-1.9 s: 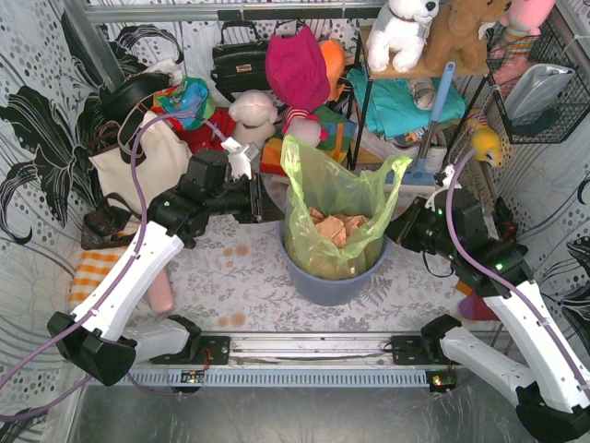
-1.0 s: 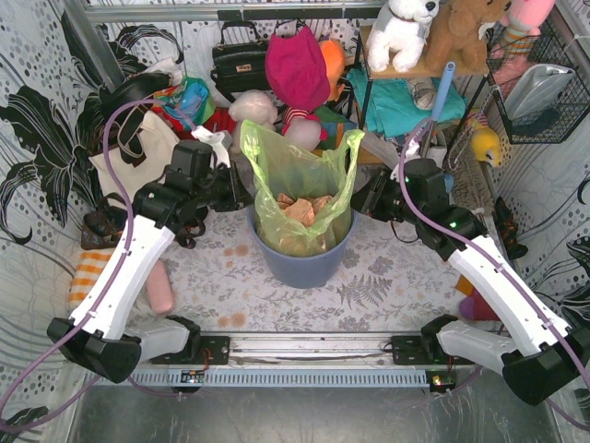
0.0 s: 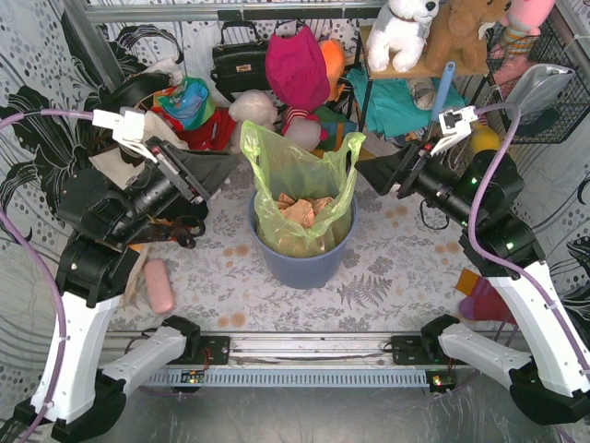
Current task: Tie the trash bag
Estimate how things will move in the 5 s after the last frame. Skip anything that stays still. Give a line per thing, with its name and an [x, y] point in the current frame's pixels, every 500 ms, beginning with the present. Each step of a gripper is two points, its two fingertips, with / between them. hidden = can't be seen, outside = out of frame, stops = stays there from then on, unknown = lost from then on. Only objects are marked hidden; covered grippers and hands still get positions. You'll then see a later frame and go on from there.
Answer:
robot's left gripper: [228, 153]/[239, 156] [261, 143]/[266, 144] [253, 149]/[254, 149] [224, 153]/[225, 153] [209, 126]/[215, 124] [235, 140]/[247, 140] [279, 139]/[279, 139] [238, 111]/[246, 116] [251, 139]/[268, 152] [292, 134]/[301, 150] [222, 108]/[236, 125]
robot's right gripper: [359, 162]/[374, 158] [353, 160]/[368, 156] [346, 153]/[346, 153] [348, 154]/[348, 154] [350, 155]/[350, 155] [351, 155]/[351, 155] [339, 142]/[339, 142] [326, 113]/[330, 104] [328, 143]/[333, 131] [326, 138]/[329, 129] [333, 96]/[336, 90]

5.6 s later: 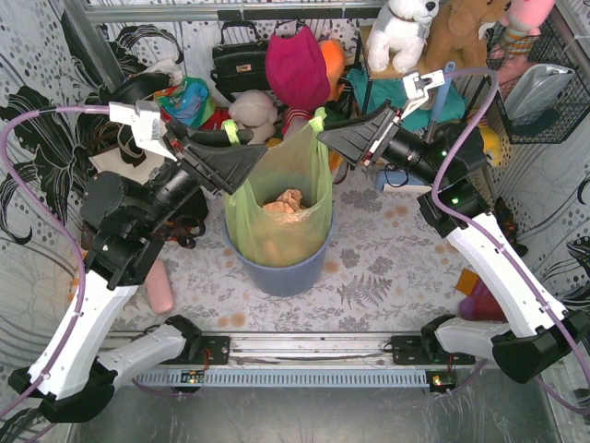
green plastic trash bag: [279, 198] [279, 198] [279, 198] [297, 208] [299, 205] [293, 200] [286, 197] [278, 197] [277, 195] [277, 193] [281, 189]
blue trash bin: [279, 242] [279, 242] [279, 242] [297, 251] [300, 252] [297, 249] [292, 247] [279, 246] [279, 246] [279, 246] [284, 240]
robot's left gripper: [250, 131]/[263, 145] [250, 154]/[263, 167] [262, 153]/[262, 153] [249, 128]/[252, 132] [253, 127]/[265, 138] [267, 130]/[272, 134] [223, 115]/[227, 118] [221, 117]/[240, 131] [207, 110]/[230, 118] [204, 110]/[223, 114] [229, 104]/[230, 104]
robot's right gripper: [321, 132]/[326, 126] [314, 138]/[317, 132] [313, 130]/[313, 130] [343, 117]/[343, 117] [335, 122]/[337, 119] [342, 125]/[343, 124] [329, 91]/[329, 91] [323, 118]/[328, 111] [319, 103]/[323, 98] [314, 94]/[315, 94] [324, 81]/[324, 81]

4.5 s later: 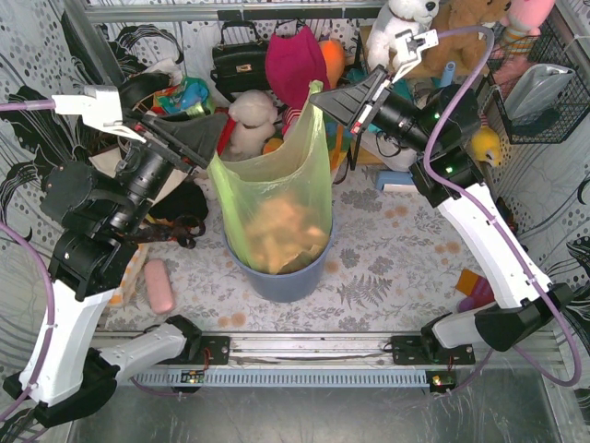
green plastic trash bag: [277, 193] [281, 189] [277, 190] [278, 193] [279, 201] [281, 202] [285, 200] [288, 201] stops
robot's left gripper: [206, 110]/[221, 114] [229, 105]/[230, 105] [190, 123]/[213, 141] [208, 124]/[228, 146] [215, 146]/[243, 161] [199, 151]/[229, 168] [262, 164]/[268, 194] [249, 150]/[252, 187] [239, 158]/[248, 186] [279, 192]/[268, 214] [270, 238]/[259, 260]
robot's right gripper: [314, 94]/[314, 94] [327, 84]/[327, 84] [332, 113]/[332, 113] [332, 114]/[332, 113] [328, 108]/[338, 101] [320, 122]/[329, 117] [325, 131]/[330, 128] [328, 130]/[328, 130] [332, 130]/[332, 130] stops

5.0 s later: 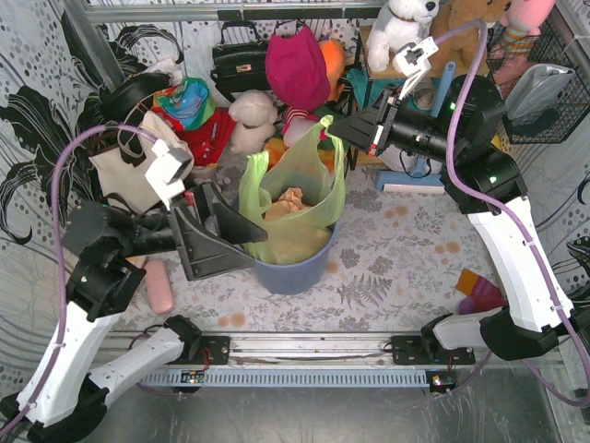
robot's left gripper: [268, 233]/[256, 257] [260, 253]/[244, 288] [265, 226]/[258, 263] [244, 185]/[258, 206] [219, 169]/[233, 206] [287, 221]/[266, 261] [292, 191]/[297, 228] [264, 160]/[293, 180] [258, 151]/[287, 174] [296, 179]/[298, 227] [321, 183]/[335, 215]

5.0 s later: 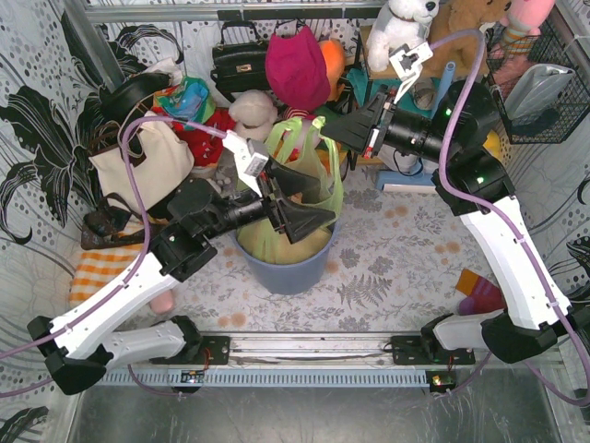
green plastic trash bag: [289, 197] [289, 196] [292, 197] [294, 199] [293, 200] [293, 201] [289, 203] [290, 204] [289, 210] stops
robot's left gripper: [319, 181]/[334, 212] [298, 154]/[326, 180] [296, 143]/[325, 172] [306, 144]/[337, 176] [296, 139]/[330, 169] [311, 133]/[341, 163] [322, 143]/[329, 150] [331, 153]/[331, 153] [323, 170]/[323, 170] [326, 176]/[326, 176] [322, 177]/[322, 177]
robot's right gripper: [324, 127]/[324, 127] [324, 120]/[324, 120] [321, 129]/[321, 129] [321, 140]/[321, 140] [324, 141]/[324, 141] [318, 141]/[318, 141] [318, 142]/[318, 142] [321, 140]/[322, 134] [303, 134]/[304, 114] [276, 160]/[271, 138] [270, 142]/[270, 142]

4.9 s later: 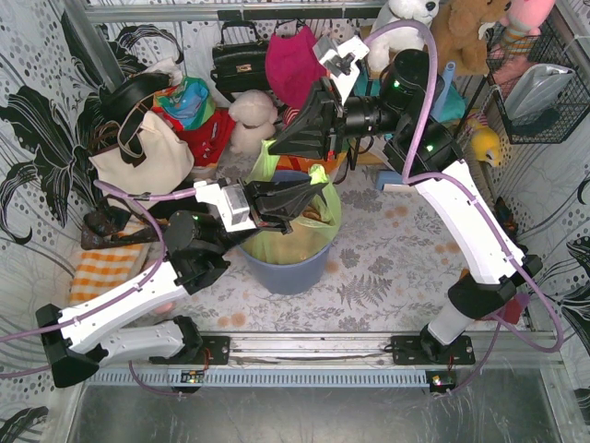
robot's left gripper: [323, 177]/[323, 177] [312, 172]/[312, 172] [292, 168]/[292, 168] [294, 166]/[294, 166] [296, 165]/[296, 165] [302, 166]/[302, 166] [303, 167]/[303, 167] [303, 167]/[303, 167] [302, 167]/[302, 167] [291, 158]/[310, 180] [228, 154]/[262, 177]
robot's right gripper: [271, 147]/[271, 147] [281, 127]/[281, 127] [310, 151]/[310, 151] [311, 182]/[311, 182] [313, 196]/[313, 196] [299, 209]/[299, 209] [289, 201]/[289, 201] [284, 199]/[284, 199] [287, 192]/[287, 192] [295, 180]/[295, 180] [293, 180]/[293, 180]

